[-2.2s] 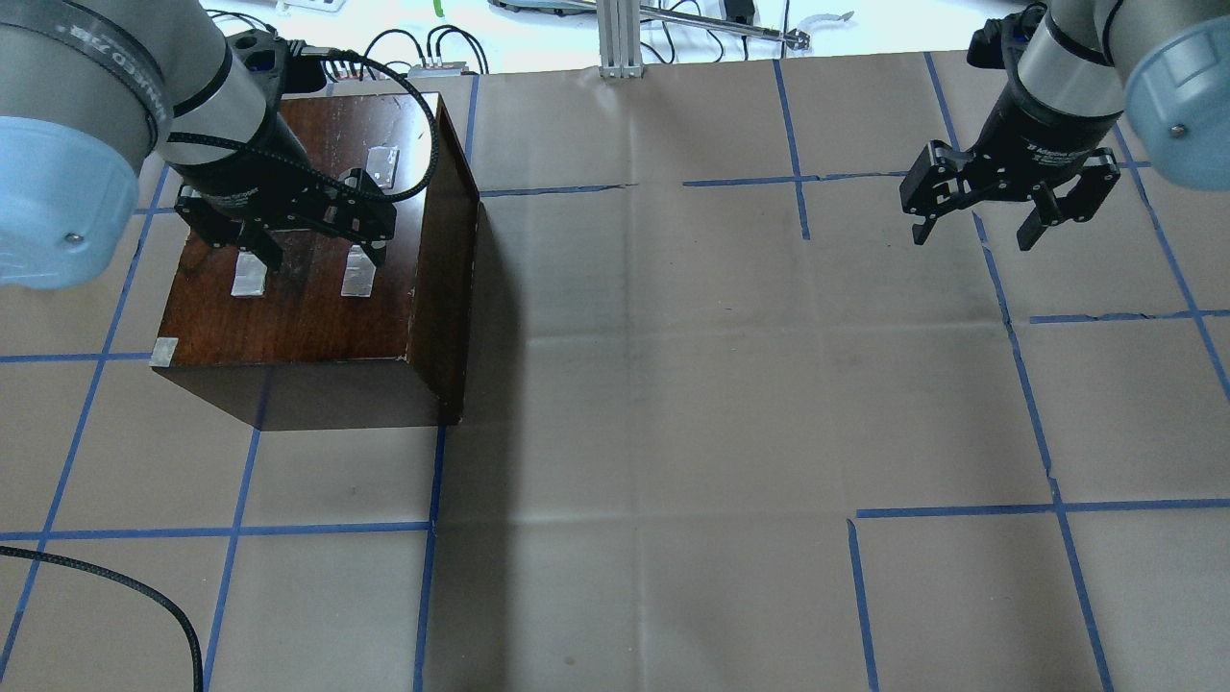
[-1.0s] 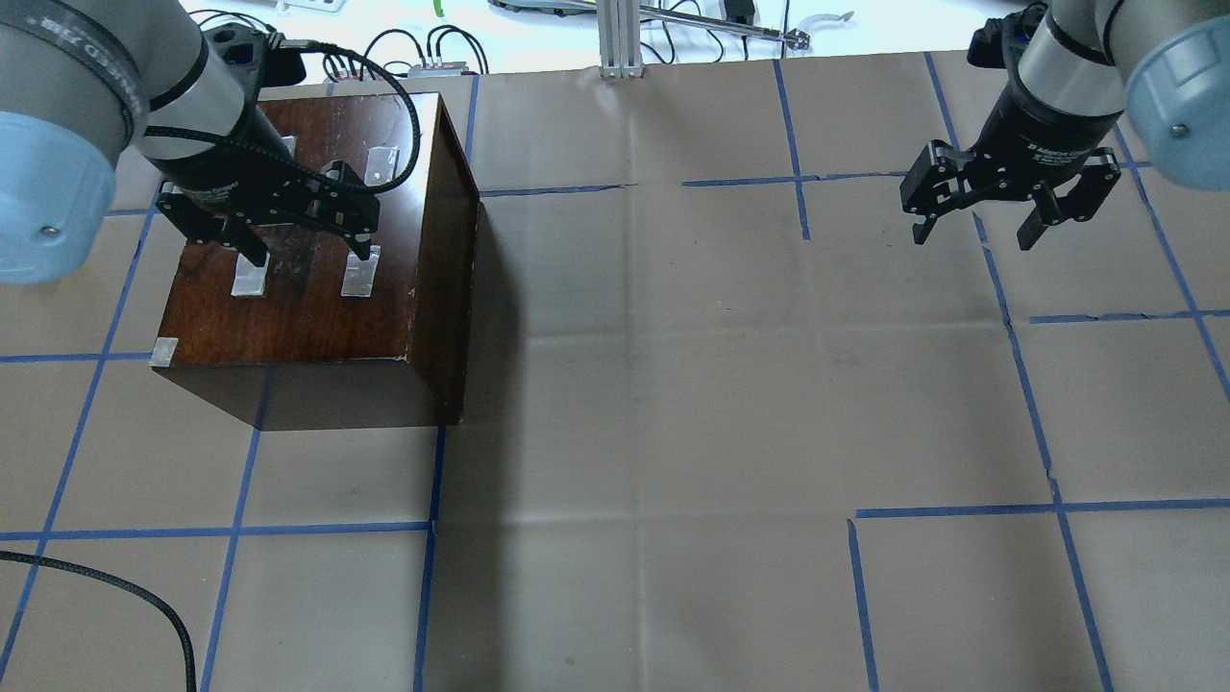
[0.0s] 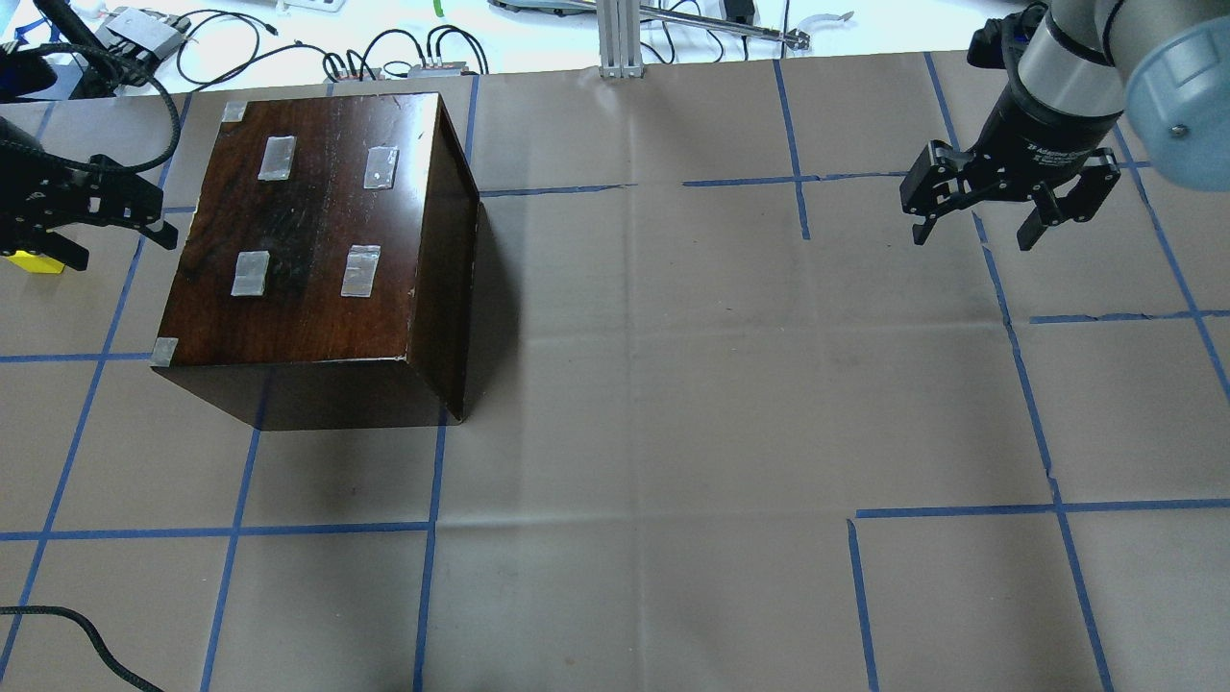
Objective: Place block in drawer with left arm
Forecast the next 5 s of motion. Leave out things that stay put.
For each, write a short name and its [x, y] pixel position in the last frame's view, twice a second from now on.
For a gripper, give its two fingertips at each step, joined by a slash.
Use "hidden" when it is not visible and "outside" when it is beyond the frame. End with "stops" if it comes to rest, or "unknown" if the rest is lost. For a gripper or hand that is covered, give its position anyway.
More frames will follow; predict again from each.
robot's left gripper: [89, 261]/[173, 240] [41, 251]/[112, 232] [52, 256]/[110, 238] [87, 272]/[140, 254] [117, 282]/[166, 266] [141, 279]/[189, 265] [147, 278]/[194, 265] [153, 278]/[200, 267] [146, 277]/[193, 265] [127, 270]/[175, 260] [107, 278]/[156, 269]

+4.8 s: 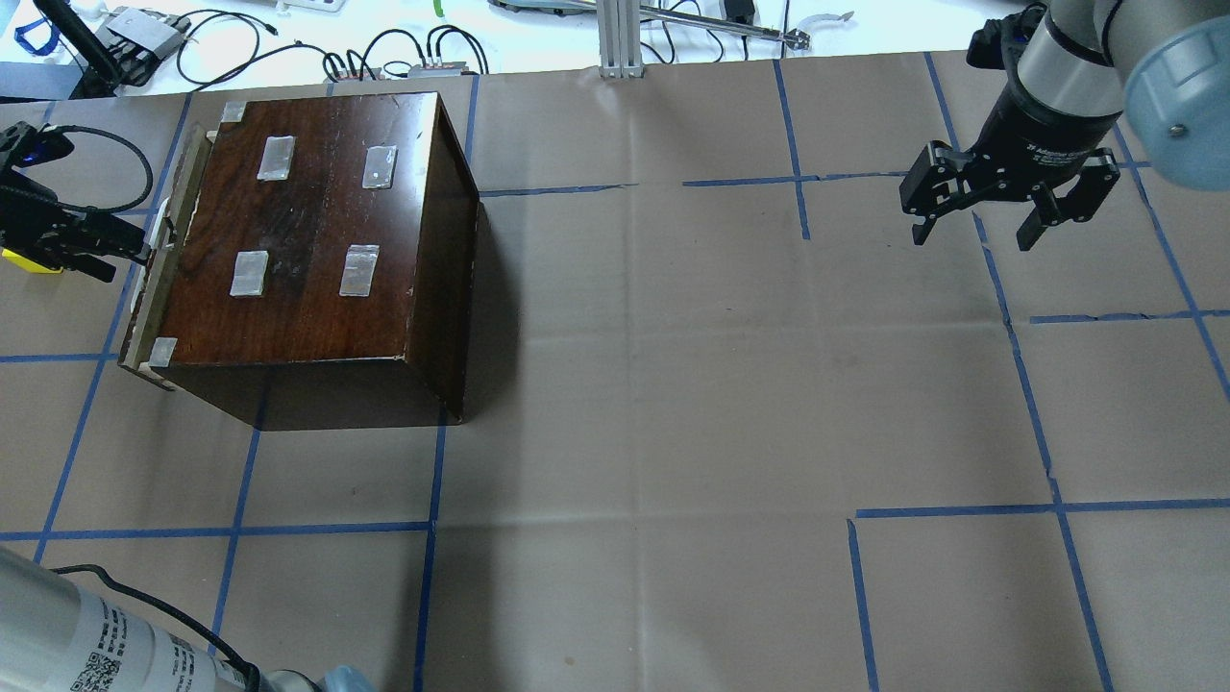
yellow block: [38, 250] hidden [38, 250] [38, 250] [38, 250] [38, 250] [38, 250] [38, 250] [38, 250] [35, 250] [9, 233]
wooden drawer: [263, 258] [237, 259] [210, 259] [195, 261] stops
robot's left gripper: [117, 274]/[165, 264] [88, 282]/[137, 273] [54, 279]/[105, 272] [20, 278]/[73, 271] outside/[30, 252] outside outside outside/[10, 217] [2, 247]/[53, 244] [14, 249]/[59, 247] outside/[28, 233]

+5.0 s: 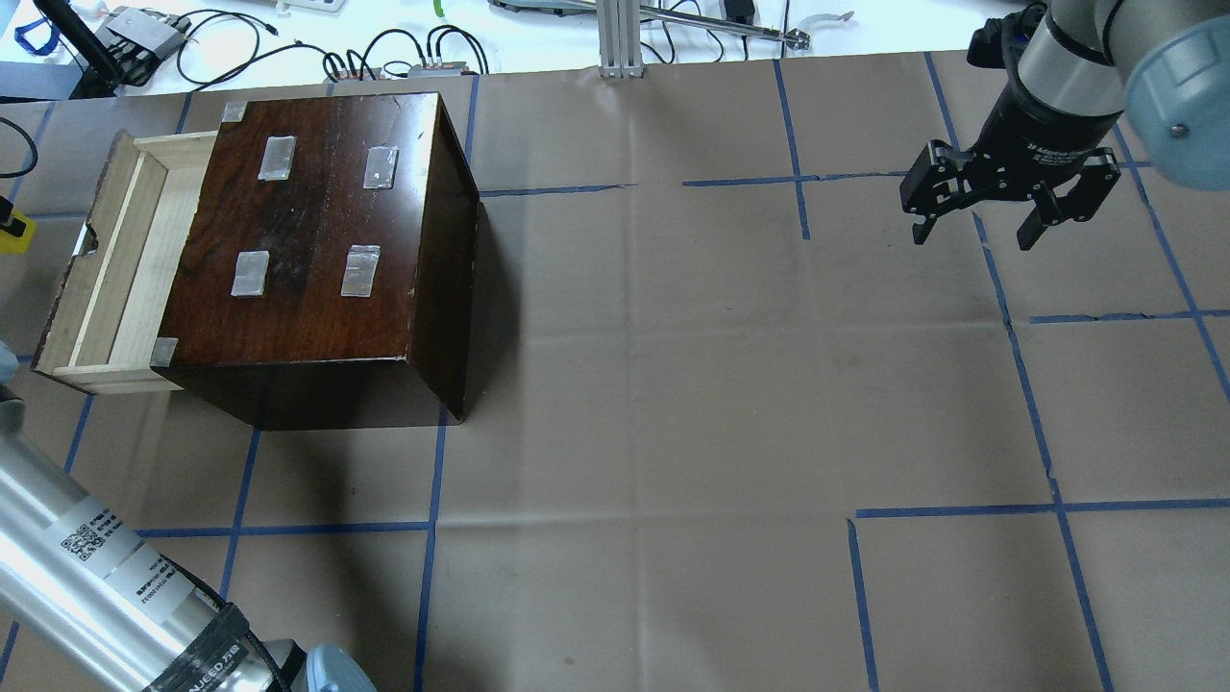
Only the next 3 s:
yellow block: [6, 231] hidden hidden [18, 237] [90, 228] [131, 241] [145, 253]
robot's left gripper: outside/[21, 230] outside outside outside/[34, 231] [74, 220]/[119, 211] [123, 243]/[166, 234] [141, 258]/[183, 250]

